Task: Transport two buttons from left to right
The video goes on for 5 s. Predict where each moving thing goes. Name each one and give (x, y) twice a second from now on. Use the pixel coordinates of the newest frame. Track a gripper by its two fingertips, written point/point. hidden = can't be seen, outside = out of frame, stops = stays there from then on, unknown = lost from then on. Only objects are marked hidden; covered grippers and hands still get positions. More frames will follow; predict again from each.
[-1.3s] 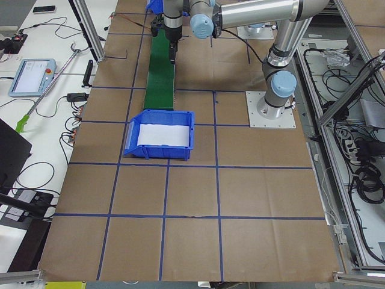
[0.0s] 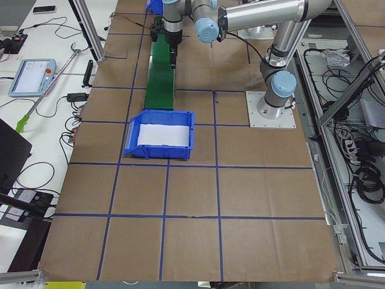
robot's left gripper: (173, 68)/(174, 55) (177, 58)/(178, 46) stops
robot's right gripper: outside (165, 2)/outside (164, 2)/outside outside outside outside outside outside stops

